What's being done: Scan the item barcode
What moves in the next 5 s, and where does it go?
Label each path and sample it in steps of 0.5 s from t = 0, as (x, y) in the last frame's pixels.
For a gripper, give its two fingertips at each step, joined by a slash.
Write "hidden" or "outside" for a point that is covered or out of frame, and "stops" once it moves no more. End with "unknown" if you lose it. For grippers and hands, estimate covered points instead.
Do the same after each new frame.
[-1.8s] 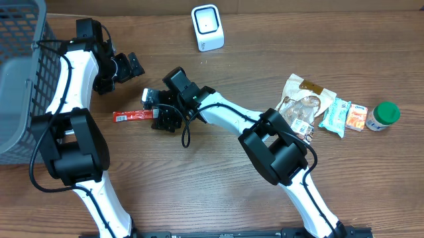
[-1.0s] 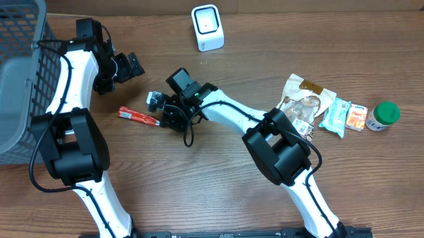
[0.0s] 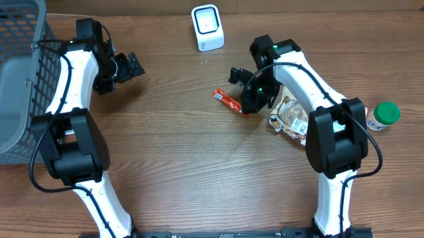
red stick packet: (233, 104) (230, 106) (227, 108) (225, 110) (225, 110) (225, 110) (225, 110) (225, 109) (225, 108) (223, 98) (221, 70)
robot's right gripper: (244, 113)/(246, 112) (223, 118)/(234, 108) (226, 105)/(238, 96) (243, 97)/(243, 97) (240, 105)/(245, 103) (236, 113)/(244, 112) (230, 121)/(237, 118) (232, 125)/(239, 122) (234, 124)/(238, 122) (234, 121)/(234, 121) (235, 91)/(235, 91)

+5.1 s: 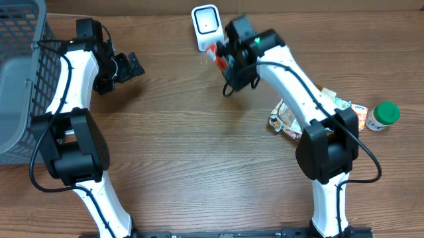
red stick packet: (221, 63) (213, 9) hidden hidden (220, 23) (223, 28) (223, 29) hidden hidden hidden (268, 89)
robot's right gripper: (236, 83)/(236, 83) (227, 21)/(227, 21) (242, 23)/(242, 23) (233, 31)/(233, 31) (237, 36)/(237, 36) (237, 41)/(237, 41) (239, 46)/(239, 46) (271, 60)/(271, 60) (304, 84)/(310, 81) (291, 86)/(323, 72) (287, 73)/(320, 60)

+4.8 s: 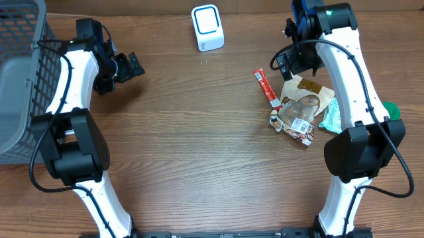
robot's right gripper: (288, 76)/(320, 63) (287, 73)/(320, 60) (287, 73)/(320, 60) (287, 73)/(320, 60) (287, 72)/(319, 59) (312, 55)/(359, 40) (349, 78)/(411, 63) (350, 110)/(413, 96) (315, 104)/(363, 97) (309, 119)/(350, 114) (301, 130)/(338, 126)

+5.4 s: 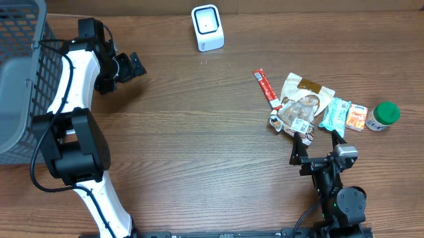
robot's left gripper: (117, 87)/(143, 73) (117, 87)/(143, 73) (117, 87)/(143, 73) (117, 86)/(143, 73) (116, 86)/(142, 72) (85, 44)/(121, 30) (86, 83)/(124, 72) (99, 100)/(135, 99) (112, 124)/(144, 123) (116, 144)/(146, 139) (111, 141)/(142, 137)

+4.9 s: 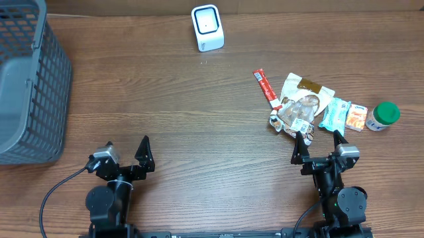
robot's left gripper: (113, 143)/(143, 139) (110, 141)/(141, 137) (110, 141)/(142, 138) (108, 139)/(143, 138) (106, 140)/(142, 140) stops

